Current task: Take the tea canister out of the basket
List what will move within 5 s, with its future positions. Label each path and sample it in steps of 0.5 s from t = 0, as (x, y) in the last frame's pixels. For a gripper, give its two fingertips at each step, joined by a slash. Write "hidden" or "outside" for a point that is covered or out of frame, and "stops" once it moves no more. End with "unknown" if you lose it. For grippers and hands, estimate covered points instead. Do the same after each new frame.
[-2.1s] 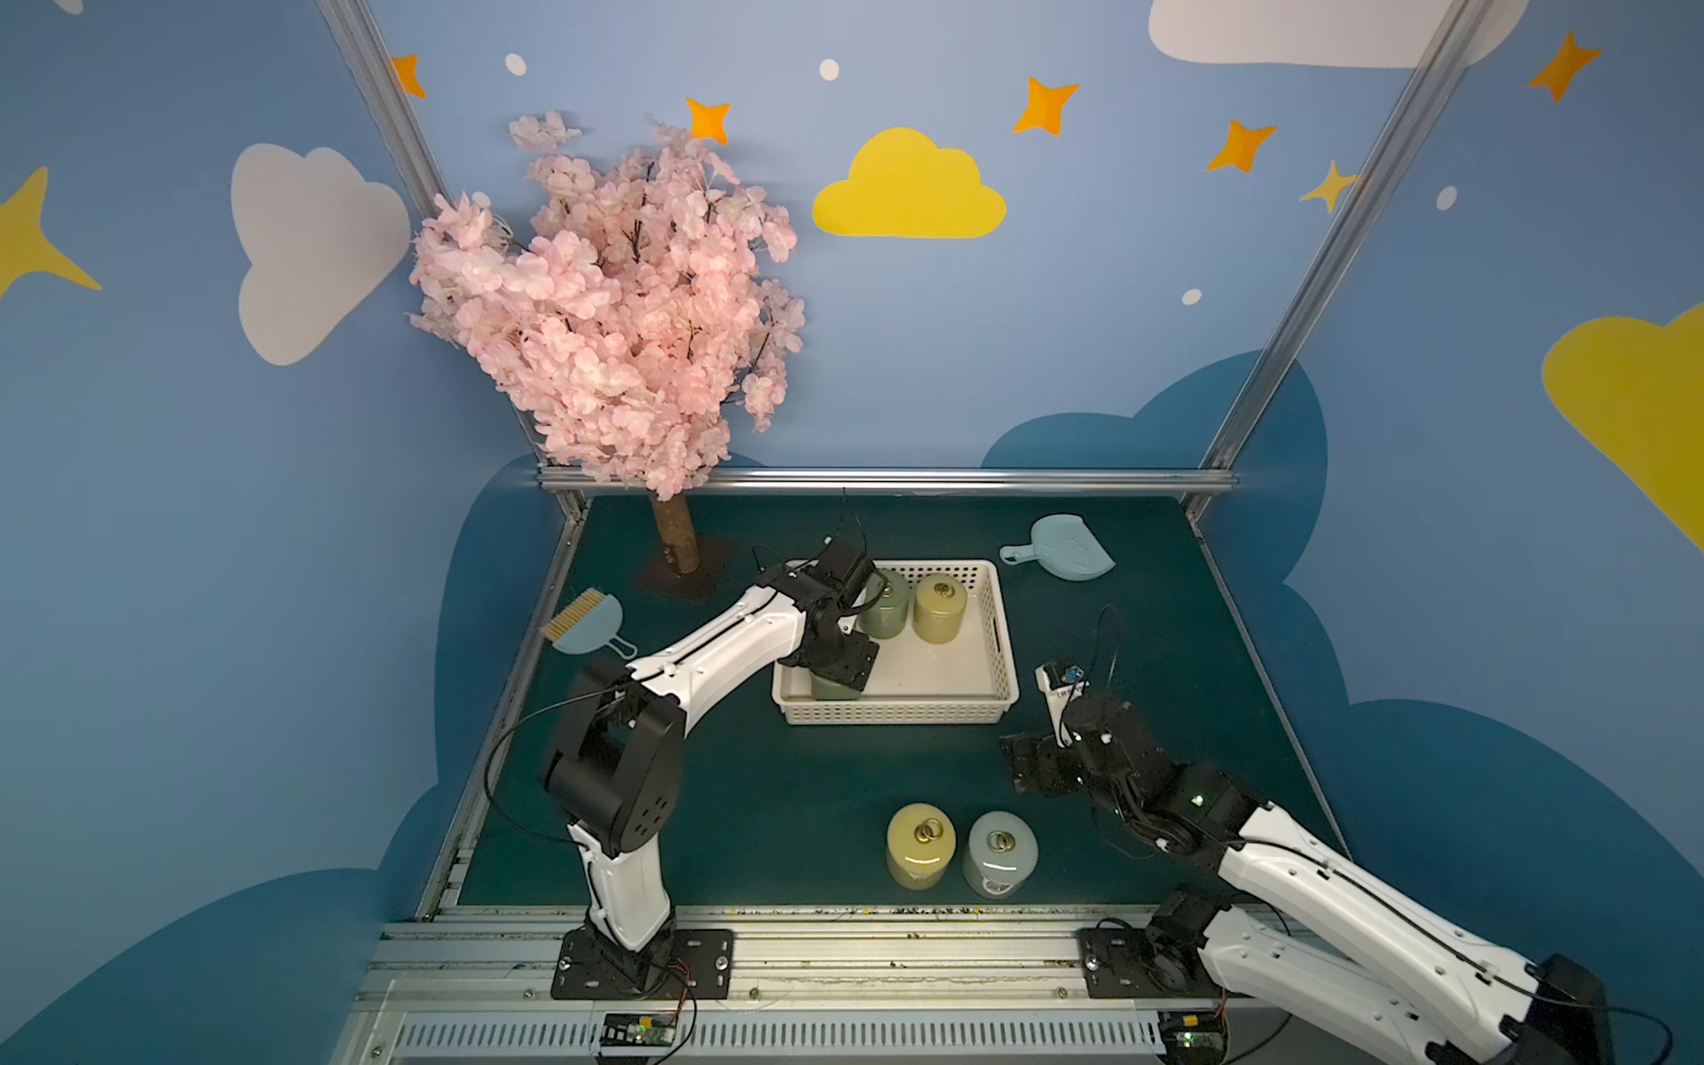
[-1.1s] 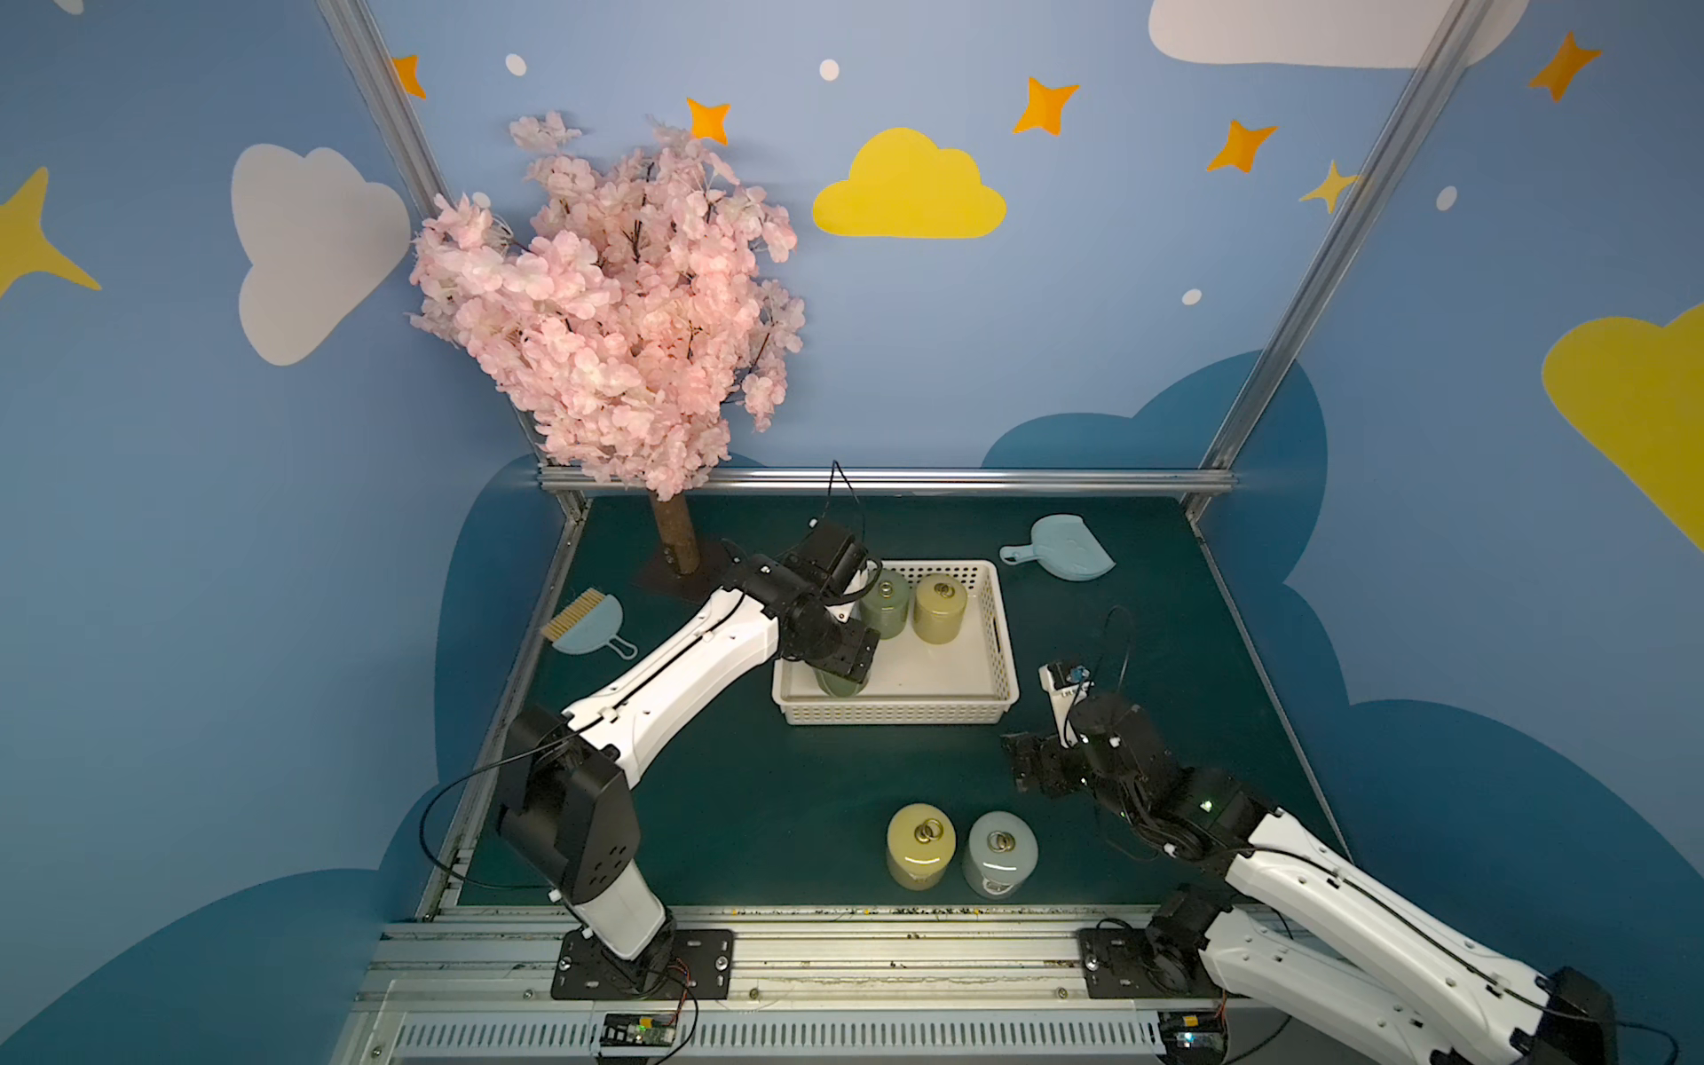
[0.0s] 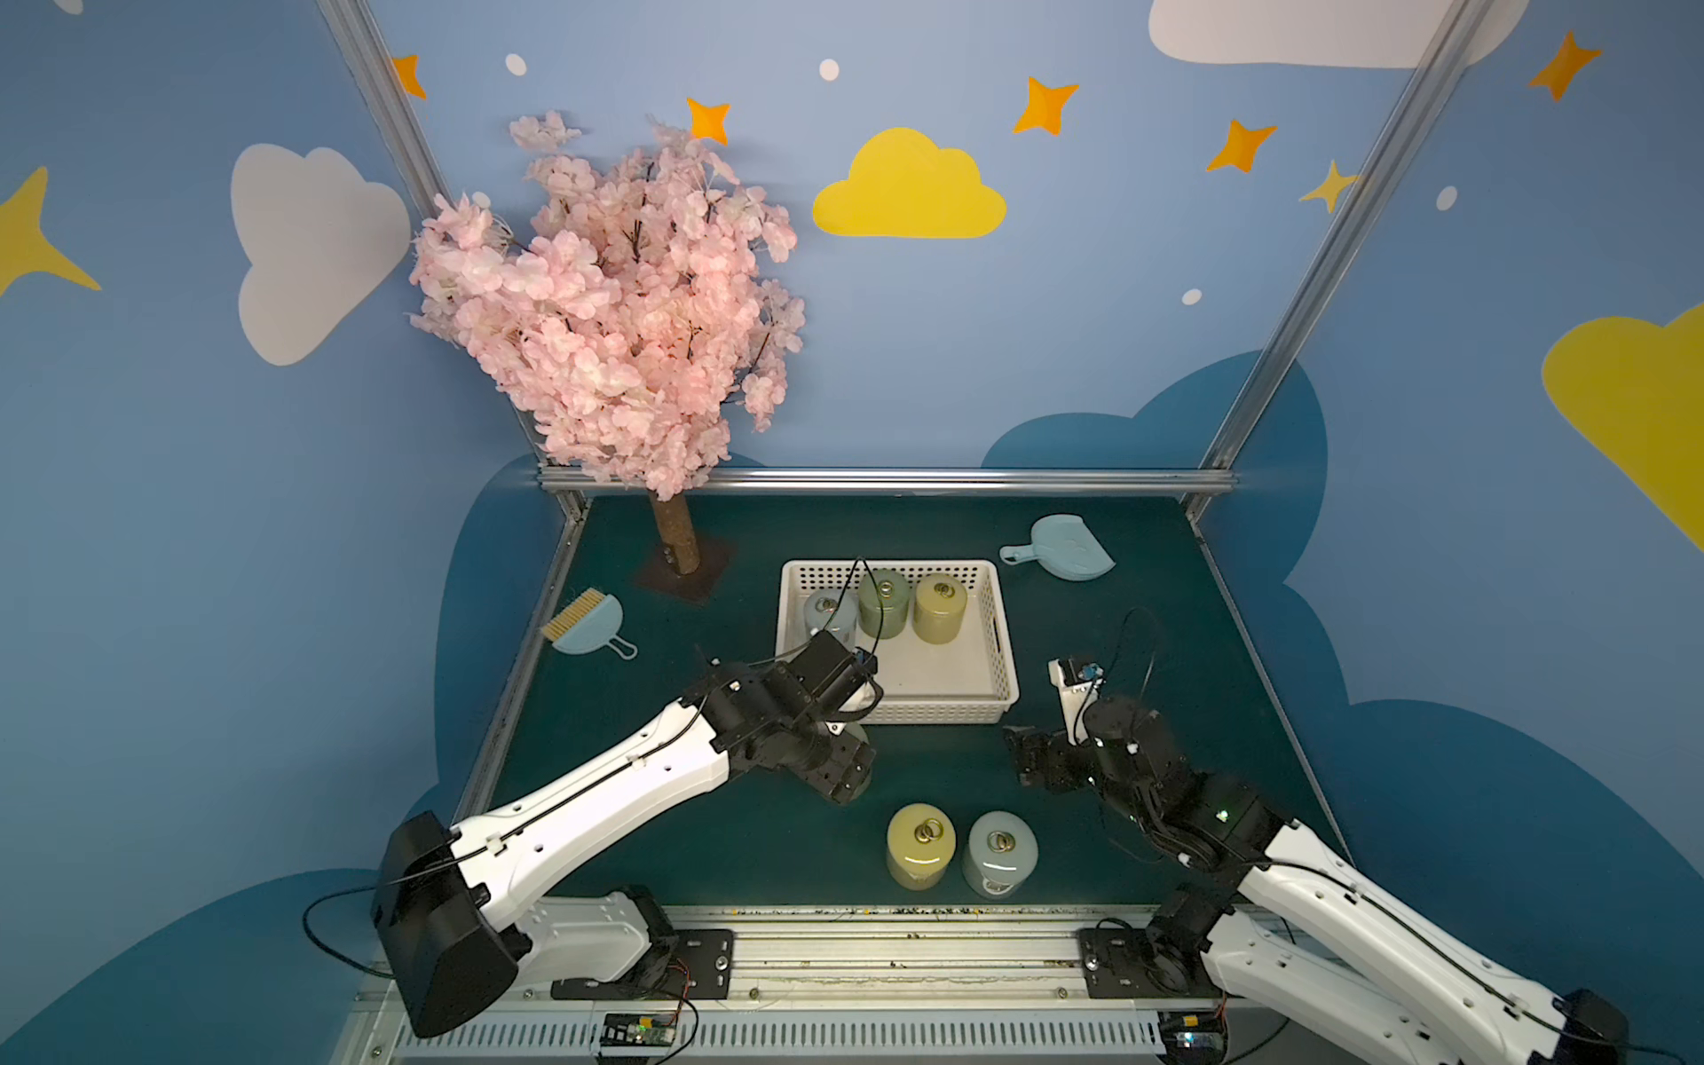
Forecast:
green tea canister: (844, 761) (841, 820) (839, 849) stops
robot's left gripper: (814, 739)/(861, 774) (814, 788)/(860, 829) (809, 820)/(855, 863) (812, 825)/(858, 868) (818, 826)/(864, 868) (817, 833)/(863, 874) (813, 828)/(868, 875) (808, 809)/(870, 854) (796, 769)/(862, 805) (778, 733)/(843, 755) (775, 713)/(838, 734)
robot's right gripper: (1007, 729)/(1071, 713) (1008, 728)/(1072, 713) (1010, 726)/(1074, 711) (1013, 724)/(1077, 710) (1015, 722)/(1079, 708) (1016, 722)/(1081, 708) (1017, 722)/(1082, 708) (1008, 725)/(1070, 704) (1002, 701)/(1062, 678) (994, 678)/(1051, 654) (970, 645)/(1023, 622)

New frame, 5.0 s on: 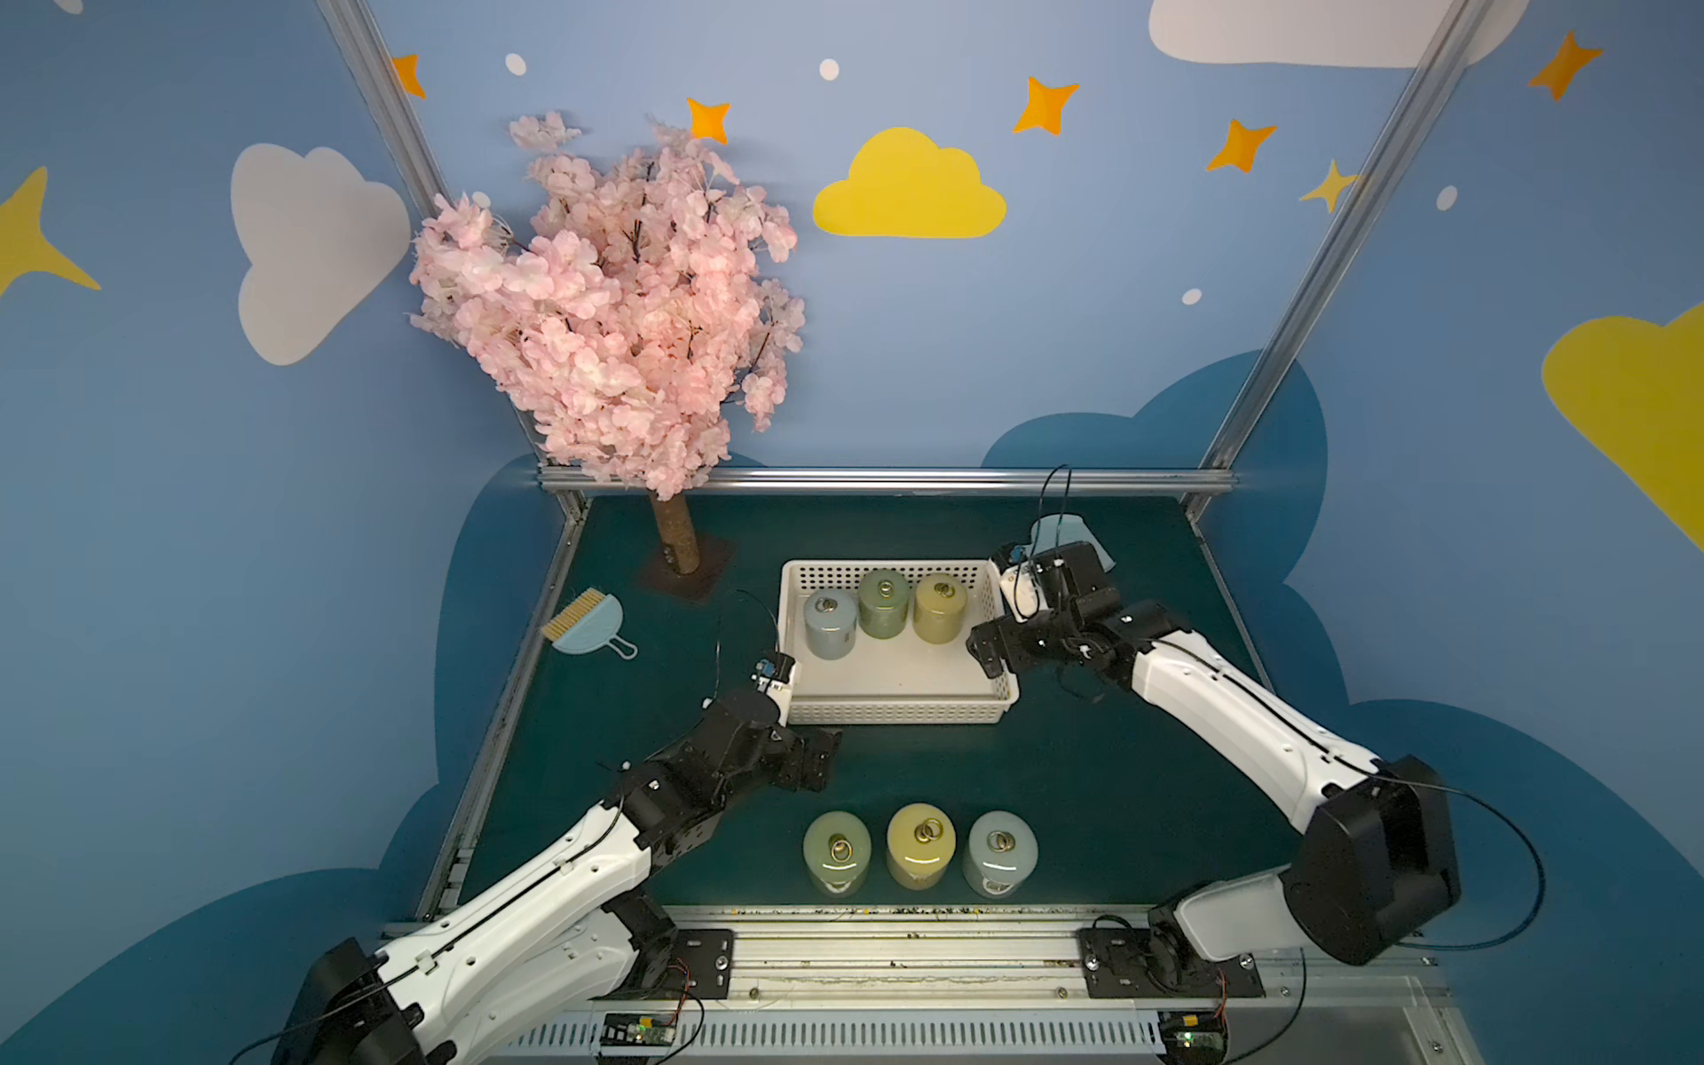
yellow tea canister: (937, 610) (937, 610) (937, 610) (937, 610) (937, 610) (938, 610) (942, 610) (947, 610) (952, 625) (961, 653) (973, 687)
robot's right gripper: (970, 645)/(1023, 622) (941, 613)/(990, 589) (926, 614)/(971, 590) (918, 609)/(962, 587) (919, 608)/(958, 588) (920, 608)/(958, 589) (924, 609)/(962, 590) (927, 604)/(967, 582) (932, 621)/(974, 596) (943, 656)/(987, 627) (957, 693)/(1002, 665)

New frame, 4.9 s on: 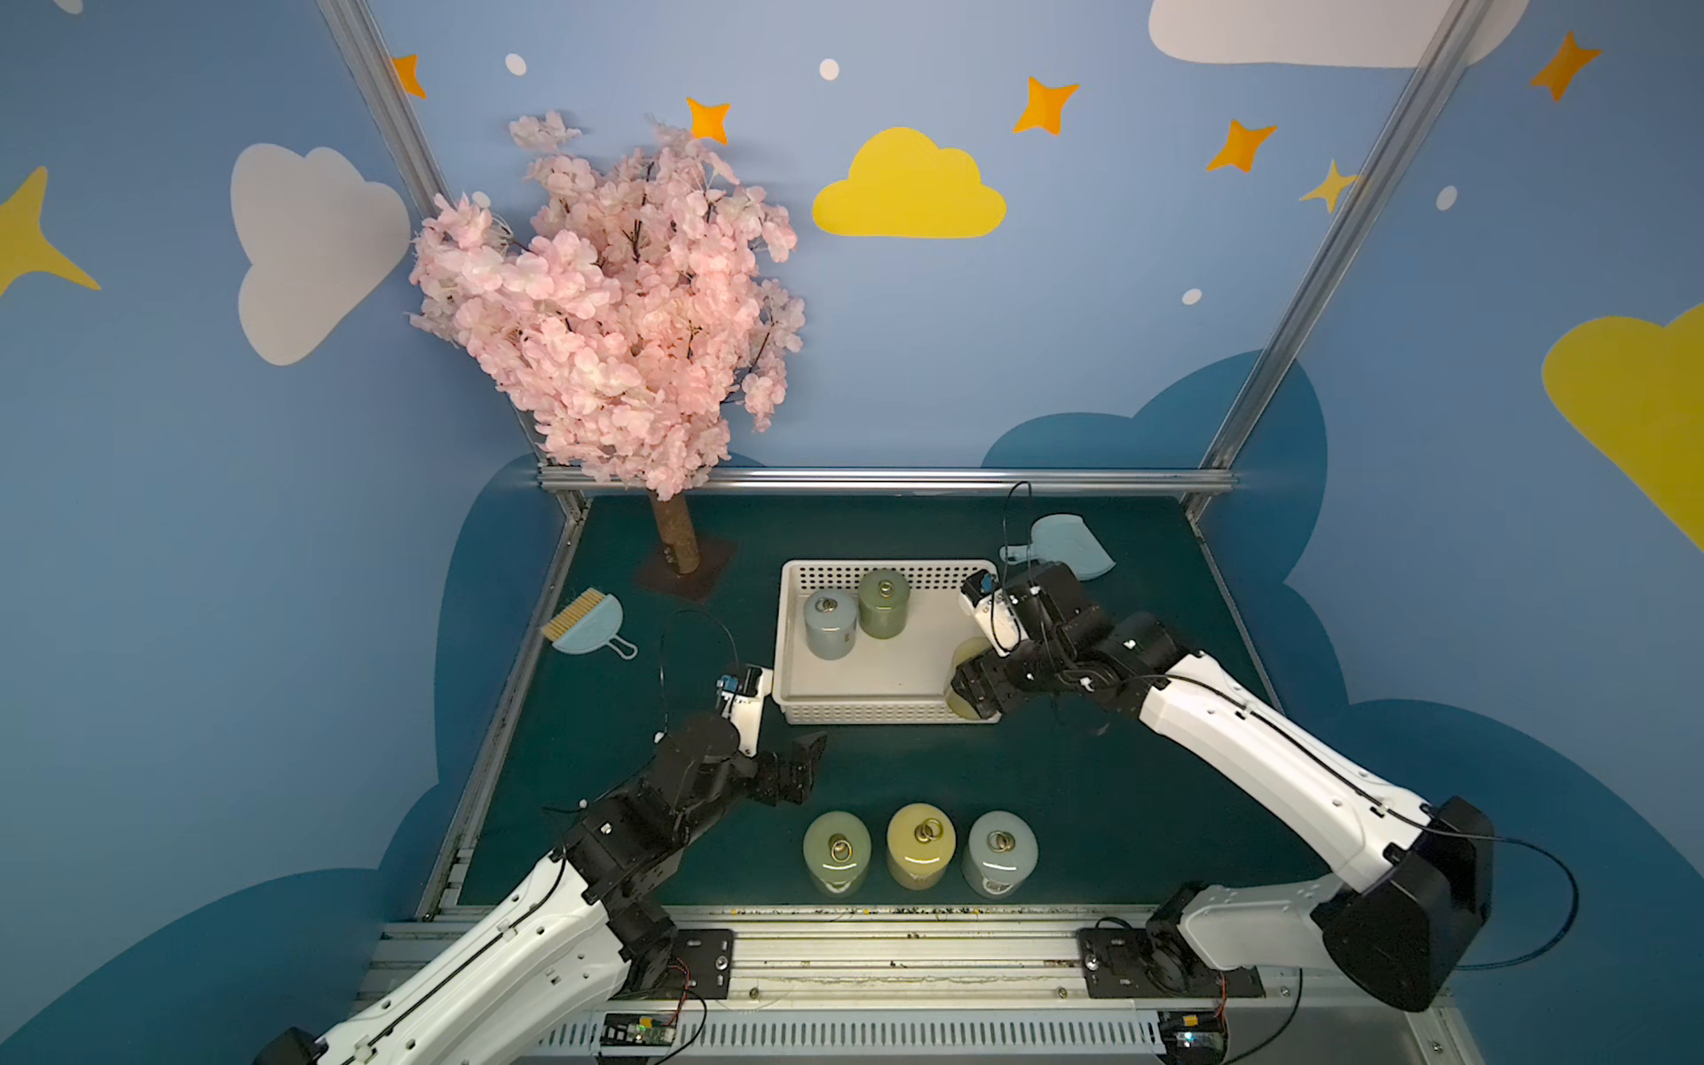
yellow tea canister: (972, 679) (977, 722) (986, 748) (983, 759) (980, 767) stops
robot's left gripper: (759, 719)/(822, 738) (759, 719)/(822, 738) (758, 720)/(821, 738) (758, 720)/(821, 738) (757, 720)/(821, 737) (760, 716)/(823, 734) (763, 708)/(827, 726) (781, 689)/(845, 707) (809, 643)/(874, 658) (800, 619)/(863, 630) (796, 613)/(858, 623)
robot's right gripper: (955, 685)/(1000, 656) (960, 721)/(1007, 693) (969, 743)/(1017, 718) (965, 753)/(1015, 733) (961, 758)/(1011, 740) (960, 769)/(1010, 751) (960, 770)/(1010, 752) (958, 766)/(1018, 746) (968, 750)/(1027, 727) (979, 743)/(1039, 713) (990, 744)/(1050, 714)

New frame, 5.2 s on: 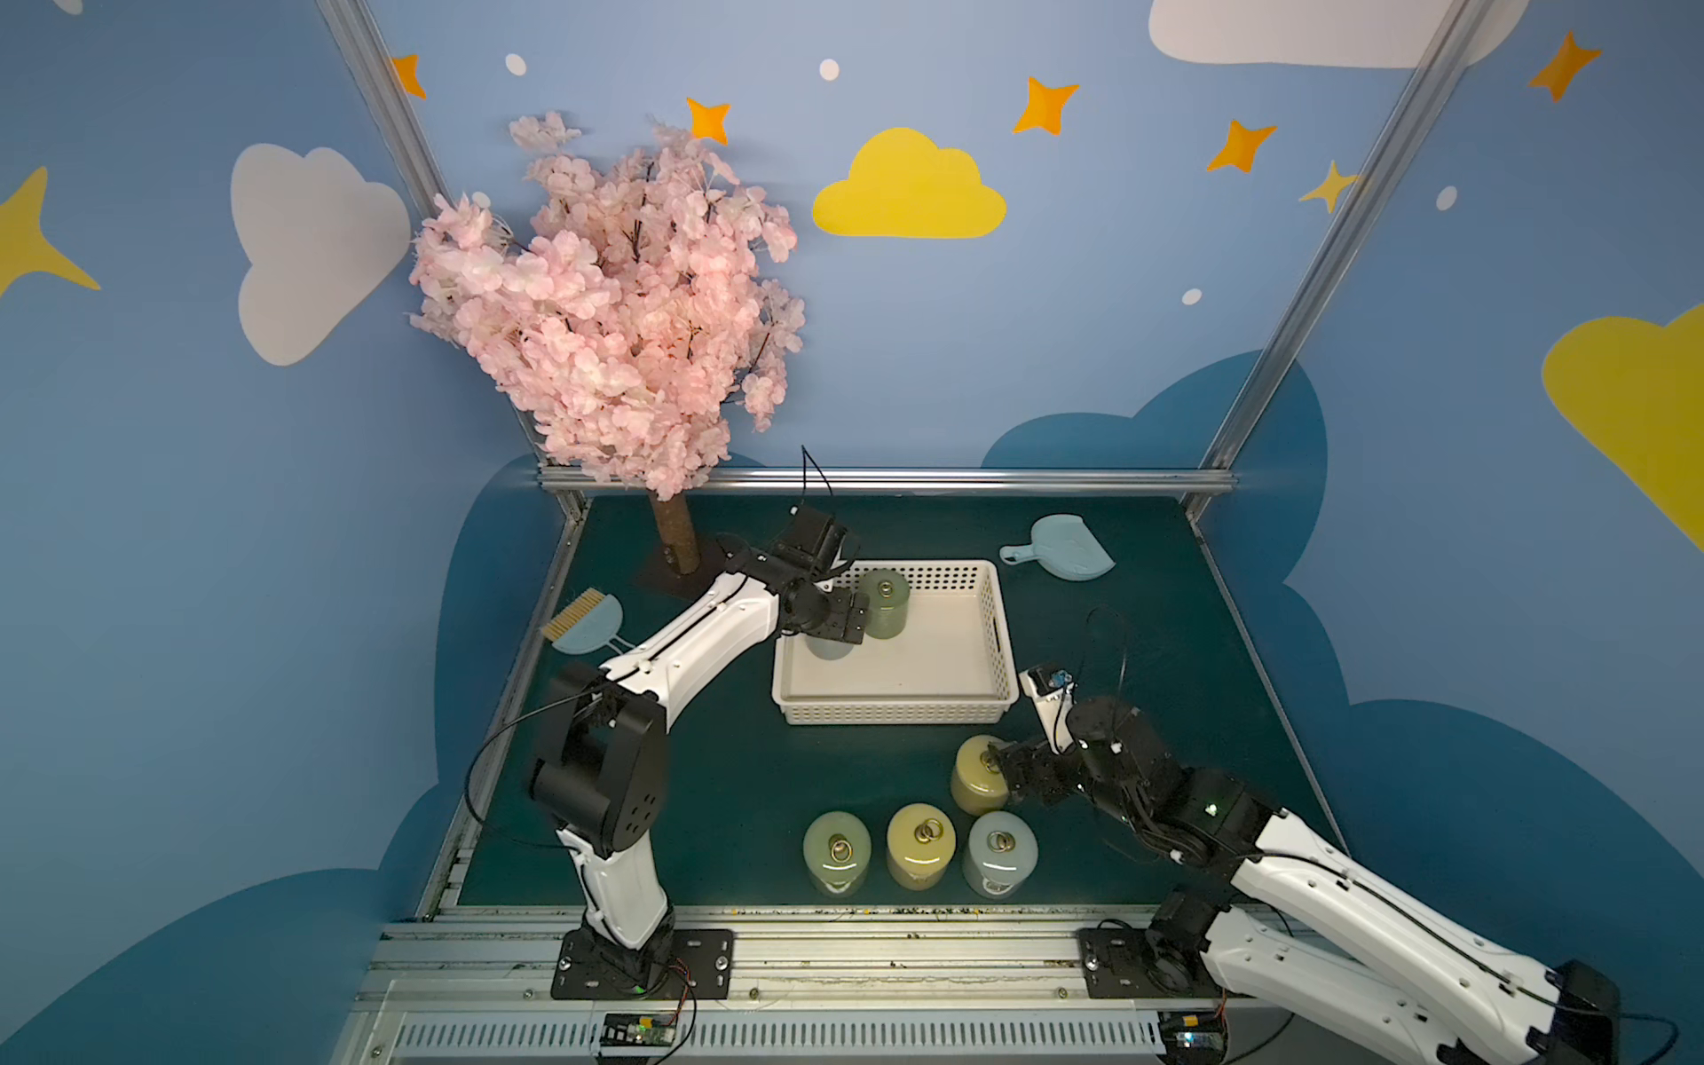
light blue tea canister: (831, 623) (831, 623) (831, 623) (831, 623) (831, 622) (833, 618) (857, 641) (885, 688) (906, 734) (911, 750) (913, 759)
robot's left gripper: (795, 612)/(855, 622) (800, 605)/(858, 616) (802, 615)/(857, 627) (808, 607)/(852, 617) (809, 606)/(853, 616) (806, 603)/(852, 612) (825, 614)/(874, 630) (857, 663)/(904, 691) (882, 703)/(926, 738) (888, 718)/(930, 755) (893, 728)/(935, 765)
robot's right gripper: (993, 745)/(1052, 716) (995, 743)/(1054, 715) (995, 740)/(1055, 714) (996, 739)/(1055, 714) (996, 739)/(1056, 713) (999, 737)/(1058, 712) (1006, 737)/(1066, 714) (1015, 731)/(1078, 711) (1027, 729)/(1091, 711) stops

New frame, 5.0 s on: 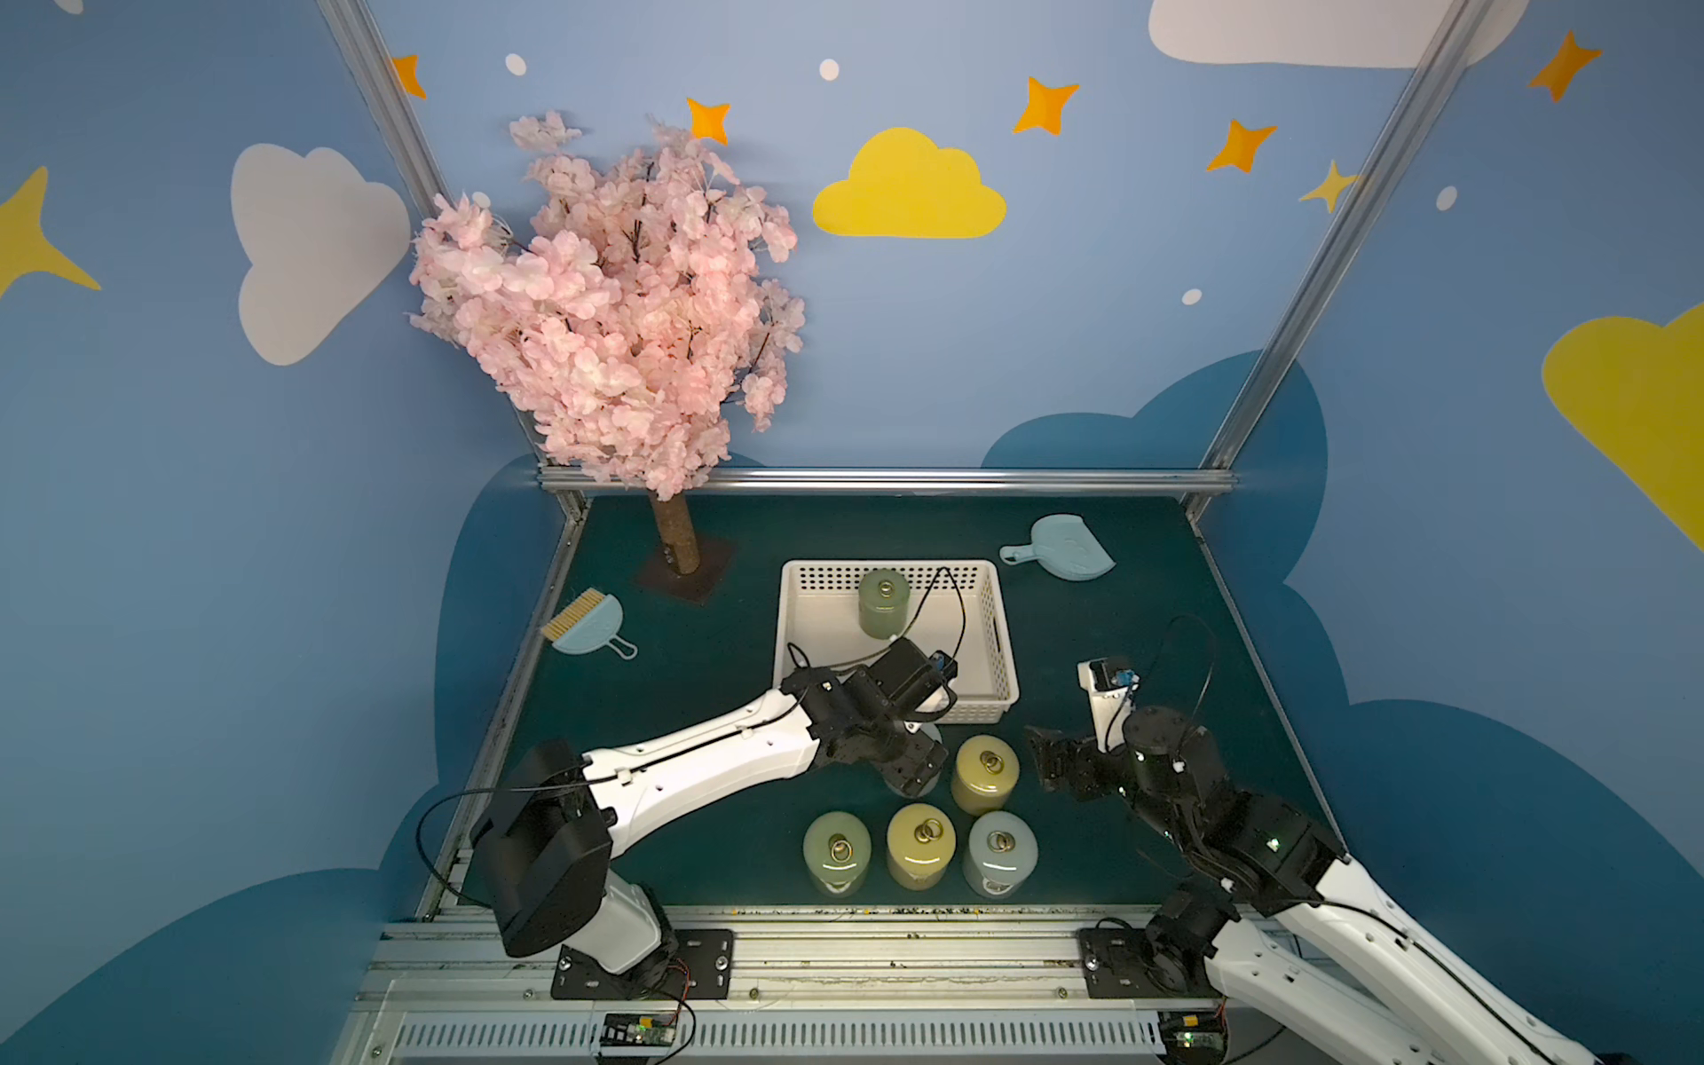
robot's left gripper: (893, 727)/(935, 765) (897, 733)/(938, 771) (900, 742)/(940, 780) (902, 746)/(941, 785) (899, 743)/(947, 787) (898, 731)/(953, 776) (889, 687)/(949, 727) (857, 626)/(921, 649) (862, 601)/(923, 617) (852, 593)/(910, 605) (857, 584)/(912, 596)

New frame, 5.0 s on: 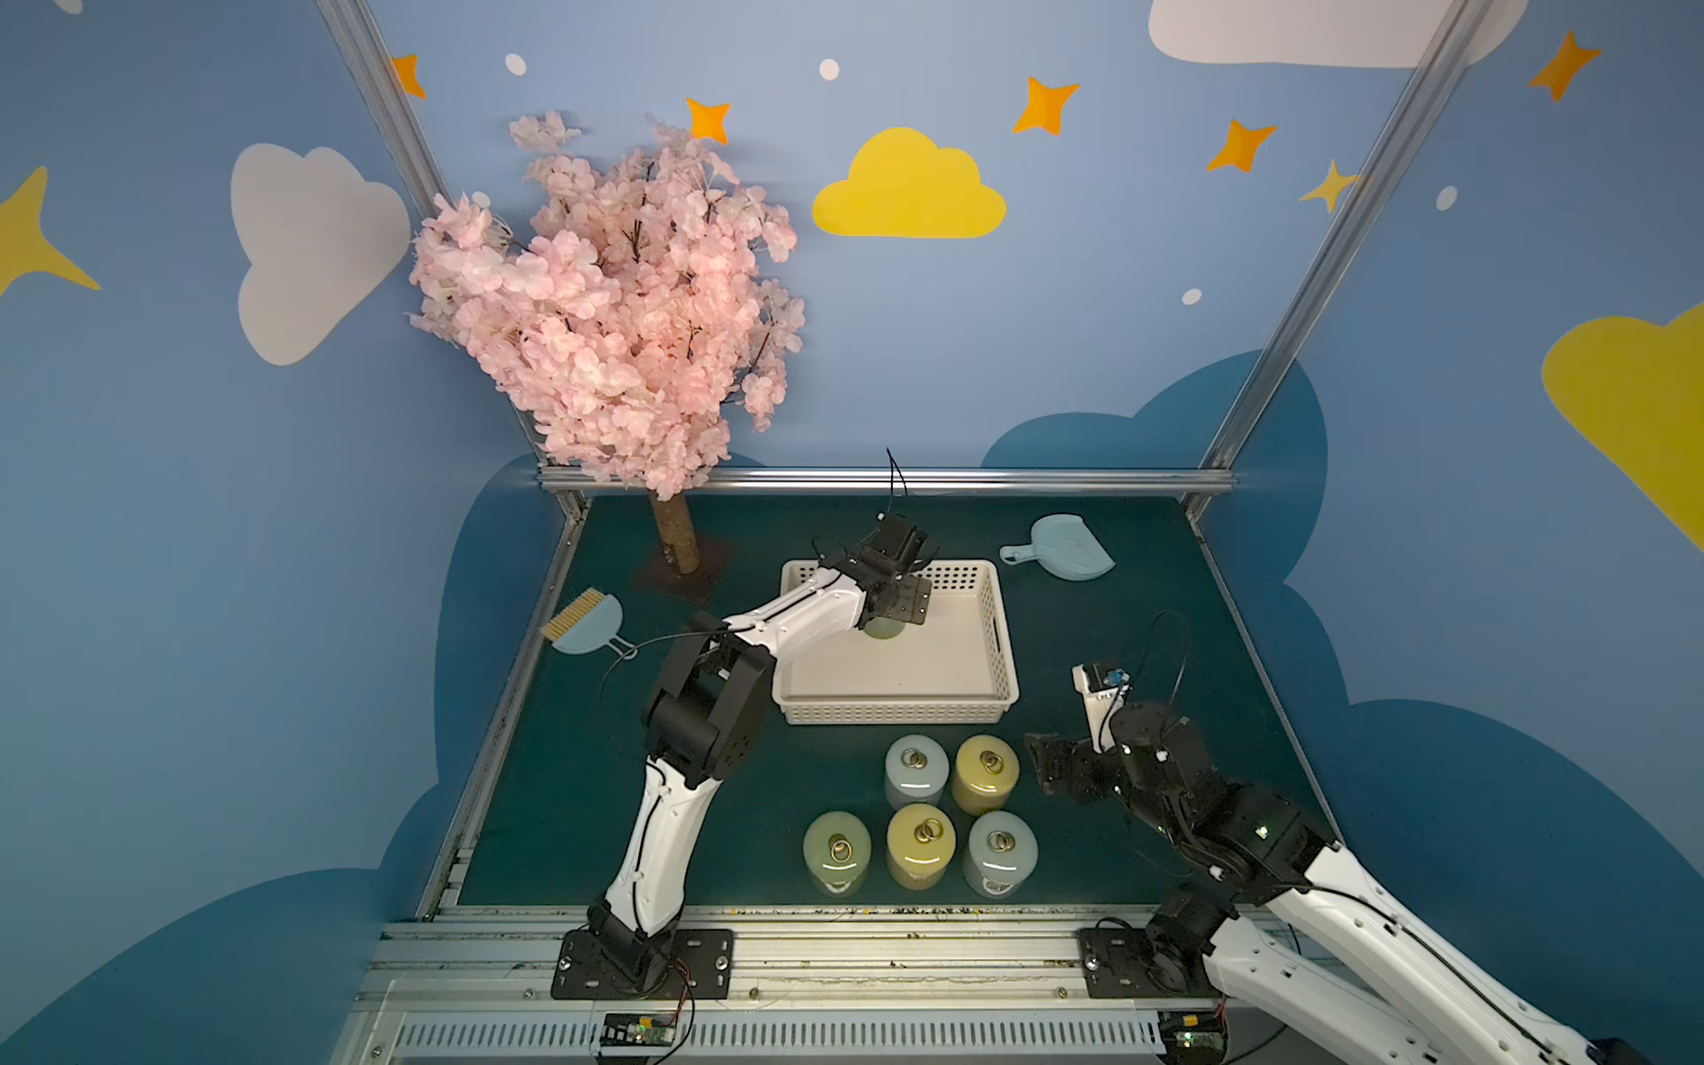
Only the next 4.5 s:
green tea canister: (884, 604) (884, 604) (884, 605) (876, 612) (871, 606) (867, 630) (861, 659) (853, 690) (844, 724) (838, 754)
robot's left gripper: (857, 584)/(912, 596) (860, 584)/(906, 593) (860, 584)/(906, 593) (855, 586)/(901, 597) (848, 578)/(897, 590) (846, 596)/(895, 610) (846, 624)/(897, 642) (828, 659)/(879, 682) (804, 702)/(855, 728) (807, 726)/(855, 755)

